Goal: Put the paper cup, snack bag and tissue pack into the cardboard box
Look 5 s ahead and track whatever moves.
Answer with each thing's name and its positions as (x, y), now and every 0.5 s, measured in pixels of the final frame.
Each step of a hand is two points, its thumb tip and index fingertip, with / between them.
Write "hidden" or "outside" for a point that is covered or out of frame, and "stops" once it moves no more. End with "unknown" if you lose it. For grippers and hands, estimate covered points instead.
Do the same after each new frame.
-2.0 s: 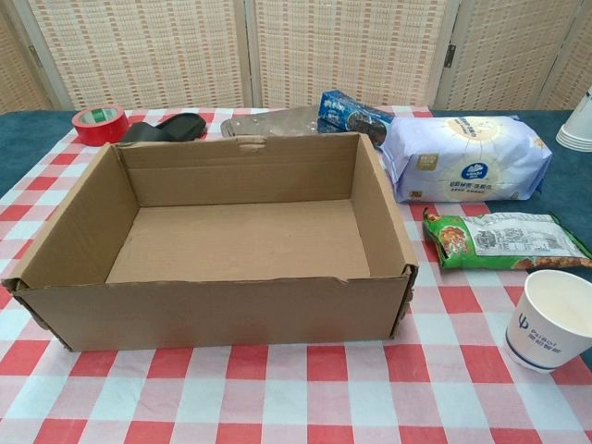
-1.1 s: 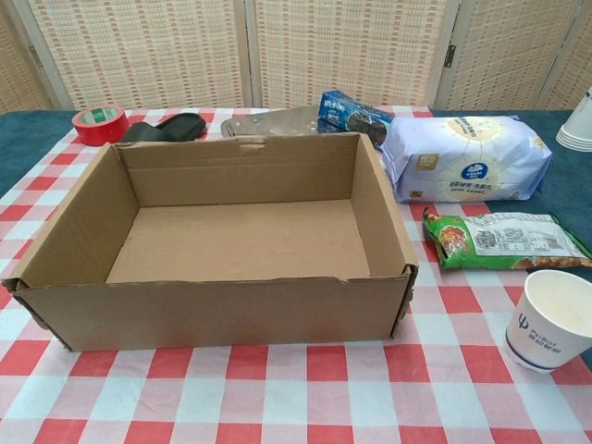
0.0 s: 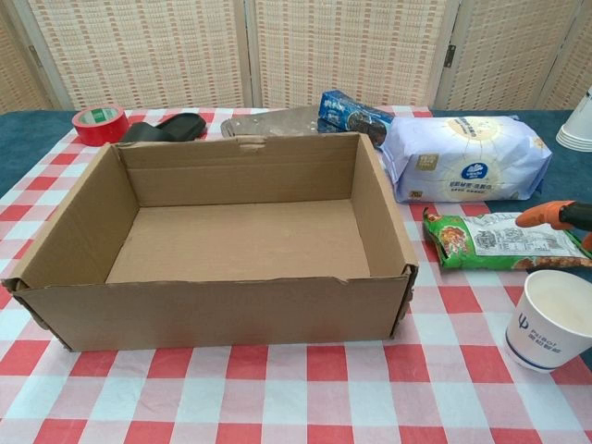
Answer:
white paper cup: (552, 320) (552, 320) (550, 315) (551, 293) (560, 163) (367, 86) (269, 129) (212, 229) (205, 252) stops
robot hand with orange fingertips: (590, 319)/(518, 221) (572, 359)/(494, 263) (551, 356)/(503, 288) (542, 329)/(514, 278) (556, 203)/(532, 149) (358, 123)/(338, 67) (263, 153)/(224, 77) (292, 149)/(231, 34) (498, 165)/(421, 69) (569, 217)/(513, 156) (574, 277)/(521, 216)

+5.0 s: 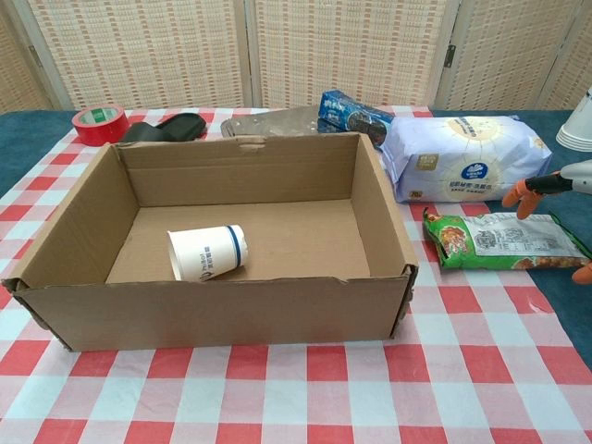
white paper cup: (208, 253) (208, 253) (208, 253) (208, 253) (208, 253) (208, 253) (208, 253) (208, 253) (191, 246) (150, 228) (150, 228)
green snack bag: (506, 241) (506, 241) (506, 241) (508, 244) (509, 231) (504, 159) (430, 54) (307, 61) (260, 137) (242, 256) (242, 256)
robot hand with orange fingertips: (574, 277)/(521, 216) (551, 267)/(503, 206) (541, 264)/(498, 206) (529, 274)/(485, 219) (515, 255)/(496, 209) (500, 183)/(499, 131) (424, 80)/(437, 17) (307, 85)/(326, 23) (289, 119)/(280, 44) (331, 126)/(279, 19) (532, 129)/(477, 50)

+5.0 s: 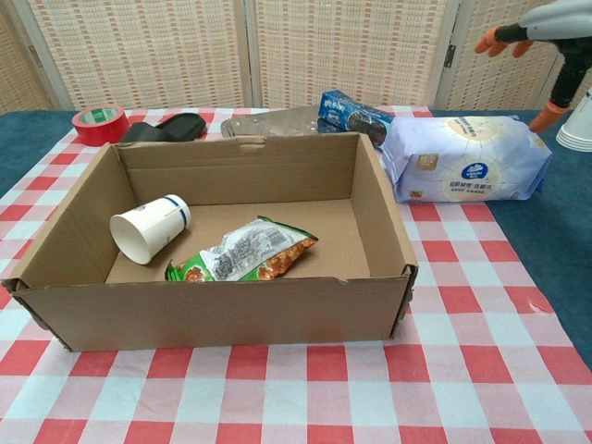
lavender tissue pack: (465, 159) (465, 159) (465, 159) (465, 159) (475, 159) (473, 97) (370, 24) (249, 67) (219, 130) (214, 195) (213, 208)
robot hand with orange fingertips: (532, 129)/(477, 50) (524, 142)/(480, 70) (497, 164)/(455, 96) (482, 182)/(443, 117) (478, 173)/(455, 117) (476, 114)/(457, 49) (378, 35)/(364, 0) (268, 90)/(248, 12) (247, 138)/(219, 40) (269, 105)/(232, 7) (430, 39)/(395, 0)

